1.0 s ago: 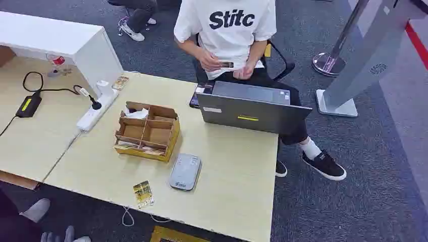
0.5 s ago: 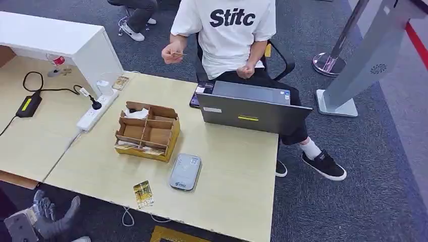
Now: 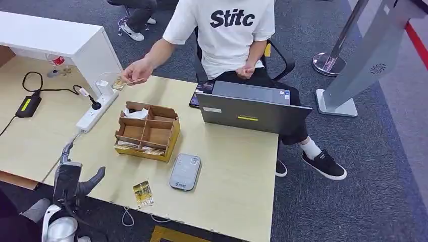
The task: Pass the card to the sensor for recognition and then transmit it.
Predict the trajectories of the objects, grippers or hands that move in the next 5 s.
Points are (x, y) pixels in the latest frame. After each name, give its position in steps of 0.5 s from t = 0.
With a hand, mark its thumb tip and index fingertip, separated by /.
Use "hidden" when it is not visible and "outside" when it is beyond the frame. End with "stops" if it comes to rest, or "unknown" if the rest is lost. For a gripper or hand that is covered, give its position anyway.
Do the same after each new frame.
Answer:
yellow printed card: (124, 80) (116, 123) (119, 130) hidden hidden (187, 180) (187, 180) hidden (139, 121) (154, 101) (168, 86)
robot hand: (103, 168)/(71, 143) (114, 144)/(98, 114) (121, 139)/(114, 103) (130, 135)/(135, 121) (166, 157)/(173, 149) (184, 179)/(190, 170) (179, 174)/(183, 165) (144, 135)/(142, 125) (138, 130)/(134, 119) (136, 137)/(128, 112) (141, 148)/(133, 112)
human hand on the left: (125, 75)/(123, 80) (114, 114)/(106, 119) (119, 120)/(110, 122) (138, 105)/(126, 107) (196, 75)/(197, 85) (197, 75)/(198, 87) (196, 80)/(197, 90) (173, 89)/(169, 97) (142, 115)/(131, 115) (152, 99)/(145, 102) (167, 84)/(164, 90)

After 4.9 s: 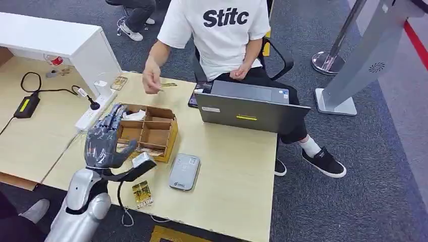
yellow printed card: (167, 85) (176, 91) stops
yellow printed card: (127, 144) (127, 144) (127, 144) (127, 145) (127, 146) (124, 135) (119, 121) (117, 107) (124, 94) (163, 96) (171, 96)
robot hand: (134, 142)/(124, 106) (168, 168)/(171, 133) (156, 165)/(165, 134) (153, 162)/(161, 137) (149, 160)/(157, 140) (137, 144)/(141, 128) (123, 125)/(123, 111) (113, 111)/(109, 97) (117, 115)/(113, 96) (69, 163)/(19, 174) (47, 197)/(3, 217)
human hand on the left: (160, 86)/(156, 92) (193, 78)/(195, 86) (196, 80)/(199, 87) (195, 80)/(196, 88) (194, 81)/(193, 89) (171, 88)/(171, 98) (143, 96)/(144, 110) (121, 101)/(122, 115) (120, 91)/(120, 98) (162, 90)/(157, 95) (192, 83)/(192, 91)
human hand on the right: (231, 73)/(232, 76) (231, 72)/(232, 75) (231, 72)/(232, 75) (229, 39)/(233, 41) (227, 7)/(233, 7) (227, 1)/(234, 0) (227, 1)/(234, 0) (228, 1)/(234, 0) (229, 1)/(234, 0) (230, 11)/(233, 1) (251, 68)/(262, 68)
background person's hand: outside outside (95, 5)/(91, 9) (105, 8)/(101, 12) (114, 11)/(111, 15) (118, 11)/(114, 16) (119, 10)/(116, 15) stops

